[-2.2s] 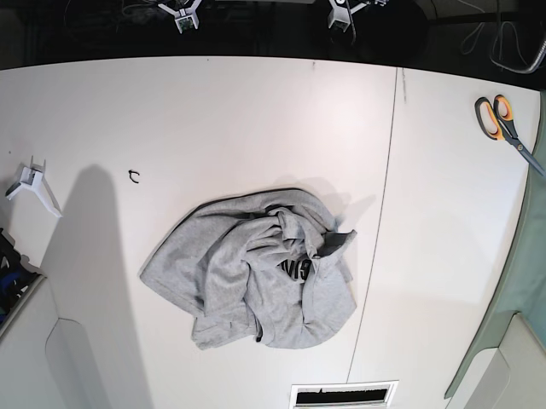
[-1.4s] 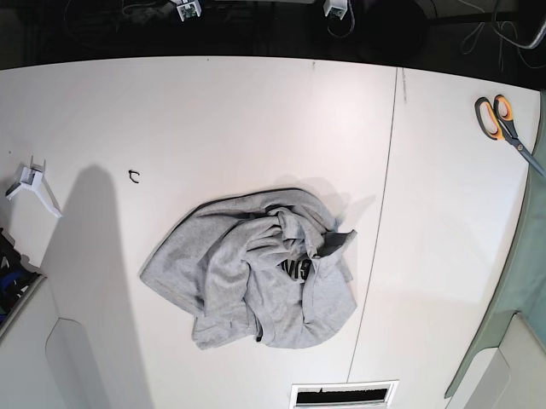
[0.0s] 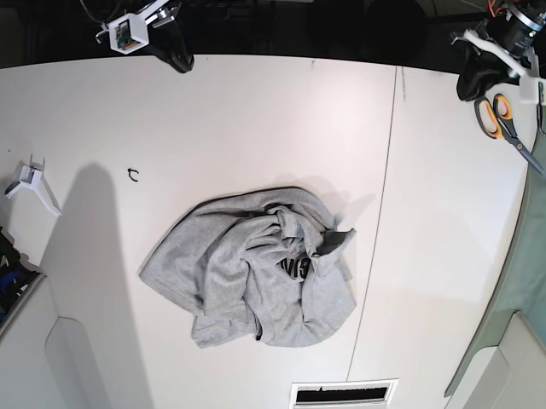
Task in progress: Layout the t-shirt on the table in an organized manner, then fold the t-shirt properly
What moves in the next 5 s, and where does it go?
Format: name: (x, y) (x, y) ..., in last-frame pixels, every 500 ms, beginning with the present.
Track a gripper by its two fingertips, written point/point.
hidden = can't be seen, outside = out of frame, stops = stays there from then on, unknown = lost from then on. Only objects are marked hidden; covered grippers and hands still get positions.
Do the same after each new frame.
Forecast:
grey t-shirt: (256, 268) (256, 268) (256, 268) (256, 268) (259, 271) (275, 277) (303, 277) (327, 261) (336, 252) stops
robot's left gripper: (462, 107)/(455, 106) (419, 214)/(398, 202) (352, 259)/(332, 250) (334, 257)/(319, 250) (345, 262)/(343, 262) (415, 327)/(414, 327) (479, 362)/(477, 361) (503, 366)/(501, 366) (488, 319)/(486, 319) (485, 311)/(483, 310) (485, 311)/(483, 310)
robot's right gripper: (198, 64)/(195, 65) (210, 217)/(186, 218) (235, 250)/(213, 250) (186, 243)/(165, 238) (200, 239)/(199, 239) (183, 288)/(183, 288) (138, 297)/(137, 297) (124, 281)/(123, 281) (235, 208)/(213, 214) (260, 240)/(237, 246) (279, 232)/(259, 238)

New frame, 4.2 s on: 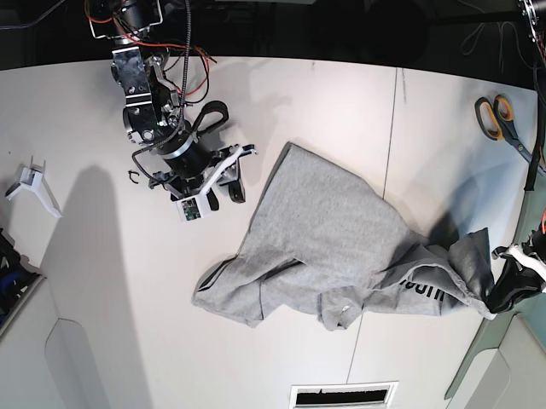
grey t-shirt: (335, 251) (335, 251) (335, 251) (335, 251) (335, 251) (335, 251) (338, 255) (347, 267) (335, 258) (326, 263) (325, 276)
robot's left gripper: (487, 316)/(486, 316) (485, 311)/(483, 310) (485, 311)/(483, 311) (485, 311)/(483, 311) (485, 311)/(483, 311) (479, 310)/(477, 309) (476, 307)/(474, 306) (502, 328)/(501, 328) outside outside outside
robot's right gripper: (249, 205)/(227, 212) (269, 246)/(248, 252) (285, 225)/(265, 232) (285, 225)/(276, 228) (287, 263)/(268, 270) (281, 225)/(263, 233) (275, 230)/(274, 230) (280, 299)/(278, 300) (232, 276)/(229, 278) (120, 313)/(117, 314) (111, 337)/(109, 337)

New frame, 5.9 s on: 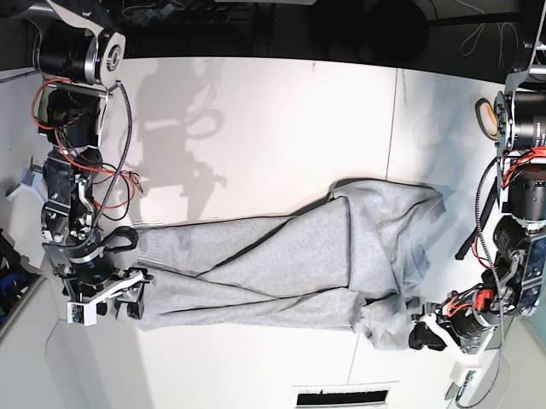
grey t-shirt: (294, 268) (292, 268) (292, 268) (292, 268) (292, 268) (292, 268) (293, 267) (293, 267) (294, 268) (317, 257) (335, 247)
white plastic bracket: (32, 185) (32, 185) hidden hidden hidden (38, 171) (38, 171) (38, 171) hidden hidden (38, 171)
robot's left gripper: (424, 351)/(403, 349) (447, 277)/(428, 273) (438, 237)/(419, 234) (412, 222)/(395, 218) (416, 231)/(414, 231) (419, 219)/(418, 218) (423, 221)/(421, 221) (422, 220)/(421, 220) (460, 267)/(459, 266) (508, 341)/(506, 340) (462, 276)/(454, 275)
robot's right gripper: (145, 321)/(115, 318) (110, 251)/(82, 242) (84, 249)/(59, 237) (114, 258)/(92, 248) (104, 267)/(104, 267) (95, 267)/(71, 256) (107, 255)/(85, 245) (121, 256)/(120, 256) (105, 278)/(104, 278) (83, 317)/(81, 317) (122, 328)/(105, 323)

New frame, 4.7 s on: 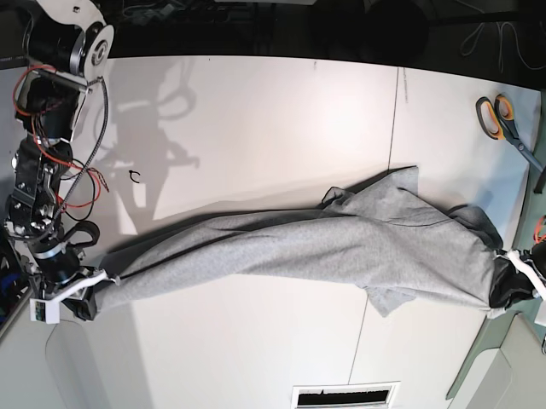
grey t-shirt: (333, 249) (337, 245) (337, 245) (337, 245) (337, 246) (332, 249) (320, 254) (316, 256) stops
robot's left gripper: (488, 313)/(486, 313) (470, 272)/(455, 269) (461, 236)/(450, 234) (423, 185)/(411, 184) (393, 188)/(380, 187) (419, 245)/(418, 245) (432, 261)/(431, 260) (363, 195)/(347, 189) (347, 220)/(331, 210) (349, 236)/(331, 227) (351, 238)/(333, 228)
robot's right gripper: (98, 320)/(97, 320) (129, 314)/(108, 308) (111, 259)/(90, 251) (167, 273)/(145, 267) (192, 268)/(174, 266) (186, 294)/(185, 294) (168, 320)/(167, 320) (155, 274)/(134, 272) (159, 278)/(130, 274) (191, 305)/(161, 302) (202, 294)/(174, 289)

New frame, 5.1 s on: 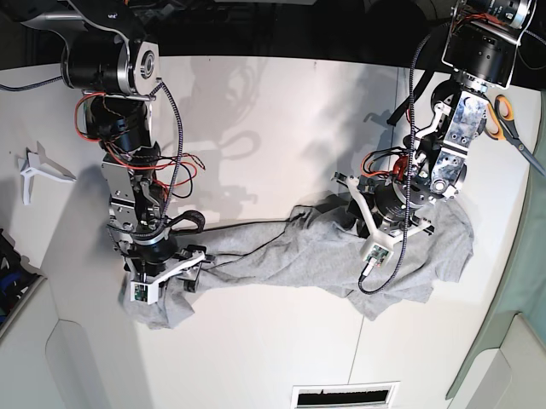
grey t-shirt: (316, 257) (316, 257) (316, 257) (309, 258) (302, 258) (296, 258) stops
robot's left gripper: (351, 238)/(333, 228) (351, 238)/(333, 228) (351, 238)/(333, 228) (351, 238)/(333, 228) (350, 237)/(333, 227) (350, 237)/(333, 227) (351, 234)/(334, 225) (351, 222)/(334, 212) stops
robot's right gripper: (201, 293)/(174, 289) (213, 307)/(185, 303) (226, 304)/(198, 301) (215, 291)/(187, 288) (190, 268)/(162, 264) (193, 297)/(165, 294) (181, 325)/(152, 321) (181, 315)/(153, 312) (199, 315)/(172, 314) (190, 303)/(169, 302) (182, 302)/(176, 302)

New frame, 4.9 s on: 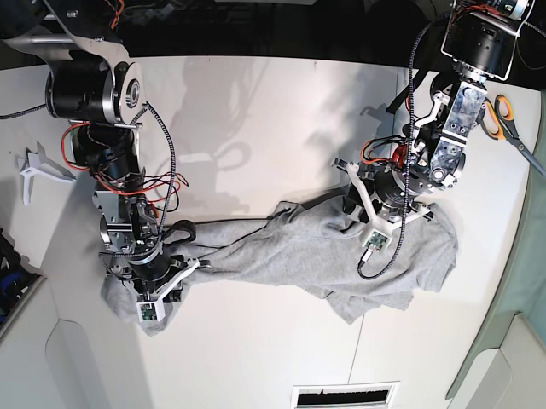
grey t-shirt: (296, 258) (296, 258) (296, 258) (296, 258) (296, 258) (296, 258) (296, 258) (296, 258) (296, 258) (295, 275) (295, 295)
robot's left gripper: (351, 222)/(334, 213) (351, 222)/(334, 213) (374, 251)/(356, 242) (357, 223)/(334, 204) (389, 203)/(364, 199) (368, 193)/(346, 197) (362, 204)/(340, 209) (362, 212)/(341, 216) (354, 218)/(352, 218) (378, 250)/(377, 250) (440, 362)/(439, 363)
robot's right gripper: (186, 302)/(179, 302) (179, 301)/(178, 301) (180, 300)/(179, 300) (179, 300)/(179, 300) (179, 300)/(179, 300) (183, 296)/(182, 296) (183, 293)/(182, 293) (183, 293)/(182, 293) (183, 293)/(182, 293) (176, 319)/(175, 319) (152, 375)/(152, 375)

